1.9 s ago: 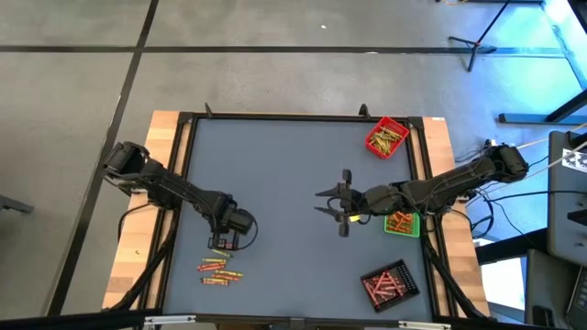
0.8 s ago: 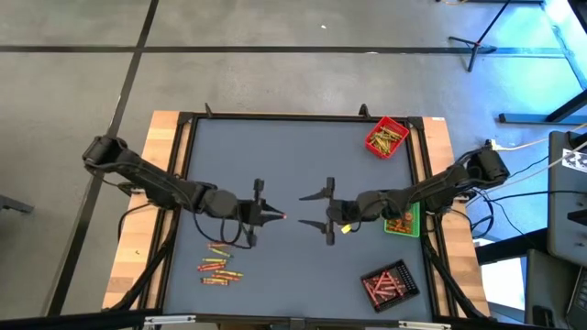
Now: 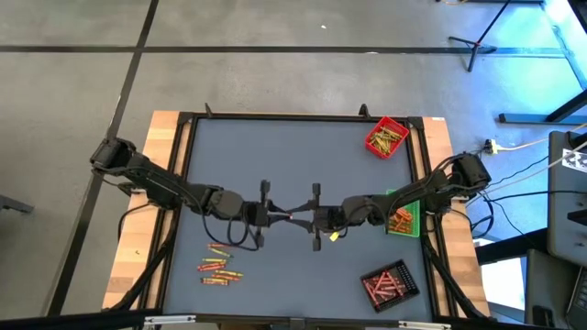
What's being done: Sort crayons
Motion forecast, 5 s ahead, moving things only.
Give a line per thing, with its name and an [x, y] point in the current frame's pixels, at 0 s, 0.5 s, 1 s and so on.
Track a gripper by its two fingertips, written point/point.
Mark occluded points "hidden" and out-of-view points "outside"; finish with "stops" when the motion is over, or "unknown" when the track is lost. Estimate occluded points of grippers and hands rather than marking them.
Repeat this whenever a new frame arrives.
orange crayon: [282, 216] [287, 218] [323, 203] hidden hidden hidden hidden hidden hidden hidden hidden
robot's left gripper: [292, 214]/[292, 215] [291, 215]/[291, 219] [281, 210]/[280, 217] [280, 210]/[279, 217] [280, 210]/[279, 217] [280, 210]/[279, 217] [269, 217]/[268, 223] [233, 235]/[232, 241] [228, 239]/[228, 244] [231, 240]/[231, 245] [232, 240]/[232, 240]
robot's right gripper: [285, 220]/[285, 212] [286, 218]/[286, 216] [312, 201]/[313, 199] [369, 194]/[370, 192] [394, 202]/[396, 201] [394, 212]/[401, 209] [351, 198]/[359, 189] [334, 206]/[340, 195] stops

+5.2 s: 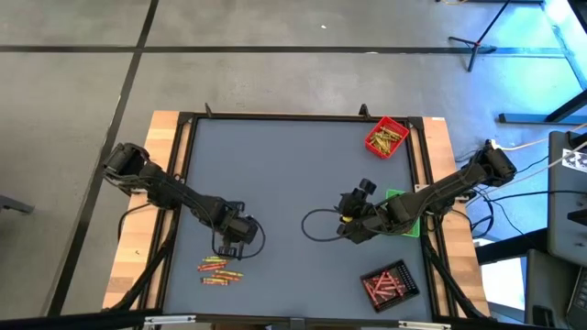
orange crayon: hidden [260, 227] [275, 226] [276, 225] [286, 222] hidden hidden hidden hidden hidden hidden
robot's left gripper: [239, 236]/[239, 237] [266, 226]/[265, 227] [287, 228]/[287, 229] [287, 226]/[287, 227] [288, 221]/[287, 225] [270, 205]/[269, 215] [270, 203]/[270, 213] [270, 203]/[270, 213] [270, 204]/[269, 214] [244, 233]/[241, 242] [235, 251]/[234, 259]
robot's right gripper: [335, 206]/[341, 195] [320, 207]/[327, 193] [301, 219]/[304, 204] [279, 228]/[280, 212] [279, 221]/[279, 219] [305, 208]/[305, 206] [377, 200]/[378, 199] [402, 211]/[403, 210] [384, 208]/[393, 202] [329, 201]/[334, 190] [316, 194]/[321, 183]

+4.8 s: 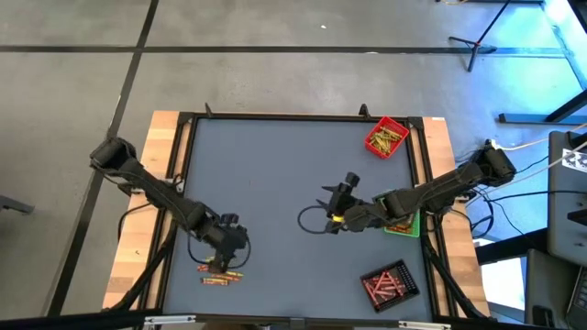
yellow crayon: [218, 257] [218, 257] [218, 257] hidden hidden hidden hidden [271, 204] hidden hidden hidden
robot's left gripper: [238, 248]/[236, 256] [232, 251]/[231, 260] [229, 248]/[229, 256] [229, 249]/[229, 252] [234, 245]/[234, 245] [264, 228]/[264, 228] [280, 210]/[280, 210] [283, 203]/[283, 203] [283, 204]/[283, 205] [273, 193]/[274, 203] [269, 183]/[271, 192]
robot's right gripper: [317, 199]/[322, 188] [316, 184]/[321, 174] [314, 189]/[319, 178] [313, 191]/[318, 180] [312, 192]/[317, 181] [302, 200]/[308, 182] [284, 211]/[286, 191] [272, 212]/[273, 191] [273, 204]/[273, 202] [291, 192]/[292, 190] [340, 156]/[342, 154]

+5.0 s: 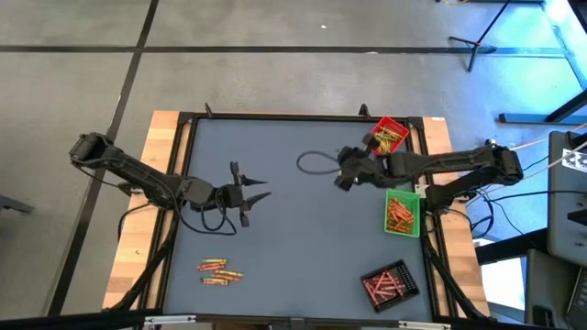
robot's left gripper: [269, 183]/[271, 192] [269, 183]/[271, 192] [269, 183]/[271, 192] [269, 183]/[271, 192] [267, 196]/[268, 205] [245, 226]/[243, 234] [231, 249]/[229, 256] [226, 254]/[225, 261] [225, 254]/[224, 260] [225, 253]/[225, 253] [259, 234]/[259, 235]
robot's right gripper: [340, 156]/[342, 154] [373, 141]/[374, 139] [381, 141]/[383, 140] [369, 140]/[378, 135] [319, 160]/[325, 150] [308, 191]/[310, 179] [306, 186]/[309, 173] [305, 179]/[307, 167] [305, 180]/[307, 168] [305, 180]/[307, 168] [299, 192]/[300, 178]

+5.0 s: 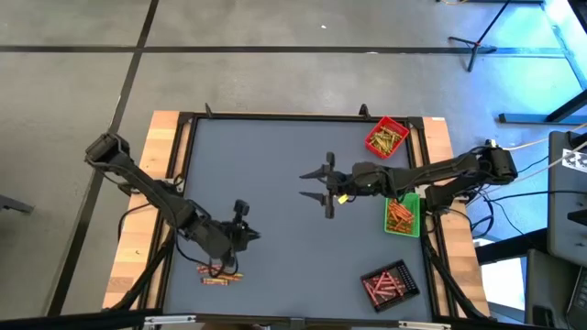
yellow crayon: hidden hidden [268, 204] [271, 205] [273, 206] hidden hidden hidden hidden hidden [384, 141]
robot's left gripper: [259, 234]/[259, 235] [282, 216]/[282, 216] [278, 206]/[278, 206] [279, 206]/[279, 207] [278, 202]/[278, 208] [266, 190]/[267, 199] [266, 188]/[267, 197] [266, 188]/[267, 197] [266, 188]/[267, 197] [265, 205]/[264, 214] [247, 239]/[245, 247]
robot's right gripper: [299, 192]/[300, 178] [295, 206]/[294, 187] [282, 211]/[281, 192] [268, 212]/[268, 204] [270, 208]/[270, 205] [297, 180]/[297, 180] [355, 142]/[356, 140] [380, 134]/[381, 133] [376, 138]/[384, 133] [316, 154]/[322, 143] [295, 189]/[298, 174]

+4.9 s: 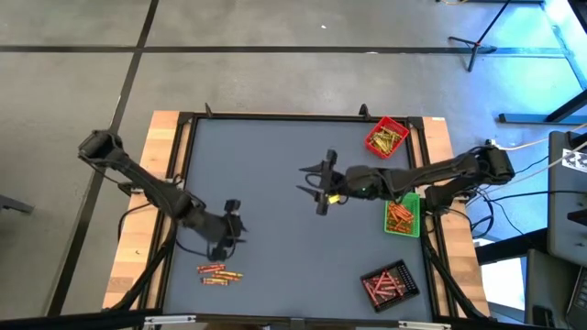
orange crayon: [210, 266] hidden [212, 266] [212, 266] [221, 261] [236, 252] [271, 252] [289, 251] [291, 253] [290, 255] hidden
robot's left gripper: [249, 232]/[247, 240] [226, 259]/[225, 268] [214, 262]/[215, 271] [211, 258]/[212, 266] [212, 258]/[212, 259] [236, 251]/[236, 251] [283, 252]/[283, 252] [297, 254]/[297, 254] [300, 252]/[299, 253] [300, 254]/[299, 254] [291, 248]/[289, 257]
robot's right gripper: [297, 184]/[300, 169] [298, 220]/[298, 203] [302, 234]/[301, 217] [302, 234]/[301, 217] [302, 234]/[301, 217] [316, 240]/[315, 223] [321, 251]/[321, 234] [306, 257]/[304, 240] [299, 266]/[296, 252] [294, 258]/[294, 257] [311, 241]/[311, 239]

